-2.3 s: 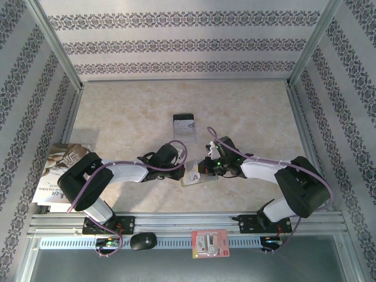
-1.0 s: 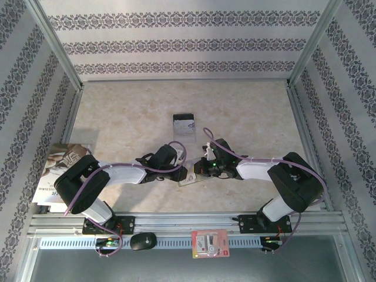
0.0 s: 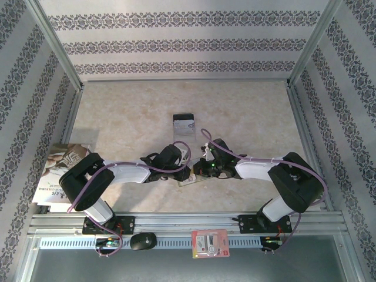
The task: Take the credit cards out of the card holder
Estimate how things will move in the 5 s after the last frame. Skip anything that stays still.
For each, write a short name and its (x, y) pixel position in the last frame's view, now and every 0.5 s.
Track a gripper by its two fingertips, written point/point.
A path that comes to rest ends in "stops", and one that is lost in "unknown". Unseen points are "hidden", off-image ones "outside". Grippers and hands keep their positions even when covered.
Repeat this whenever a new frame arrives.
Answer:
white credit card: (189, 173) (196, 172) (198, 172) (196, 172) (194, 172) (194, 172) (194, 172) (200, 170) (205, 169) (205, 172) (203, 176)
robot's right gripper: (194, 172)/(194, 172) (201, 170)/(201, 170) (202, 171)/(204, 172) (201, 168)/(205, 169) (198, 170)/(202, 171) (196, 171)/(199, 171) (197, 170)/(197, 170) (207, 169)/(207, 169) (209, 166)/(209, 166) (204, 171)/(206, 171) (200, 171)/(205, 171)

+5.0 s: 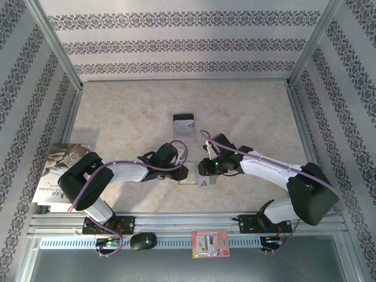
white credit card: (203, 176) (203, 176) (203, 176) (203, 176) (204, 176) (201, 169) (195, 152) (189, 135) (185, 125) stops
robot's left gripper: (184, 172)/(187, 174) (178, 159)/(183, 161) (194, 167)/(198, 169) (193, 173)/(197, 175) (194, 173)/(197, 175) (194, 173)/(197, 175) (179, 150)/(188, 153) (157, 154)/(175, 159) (152, 156)/(170, 159) (148, 156)/(166, 158) (149, 158)/(167, 159)
robot's right gripper: (200, 171)/(205, 171) (204, 174)/(210, 174) (206, 174)/(212, 175) (208, 181)/(213, 181) (206, 177)/(211, 178) (204, 175)/(205, 175) (204, 156)/(204, 156) (190, 119)/(190, 119) (186, 114)/(186, 114) (187, 121)/(187, 121) (187, 123)/(187, 123)

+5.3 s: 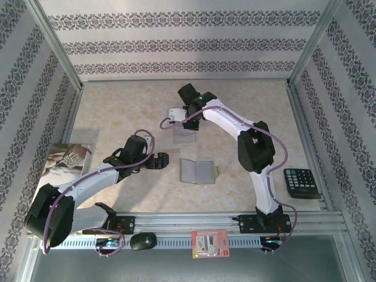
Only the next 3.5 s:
robot's left gripper: (148, 157)/(166, 159) (149, 157)/(167, 158) (150, 157)/(167, 158) (142, 151)/(161, 150) (110, 128)/(131, 126) (110, 133)/(130, 133) (108, 133)/(128, 132) (109, 131)/(129, 130)
robot's right gripper: (186, 124)/(186, 124) (187, 126)/(187, 123) (181, 118)/(183, 111) (193, 122)/(206, 116) (232, 122)/(253, 127) (256, 122)/(277, 131) (255, 130)/(275, 135) (248, 129)/(269, 132)

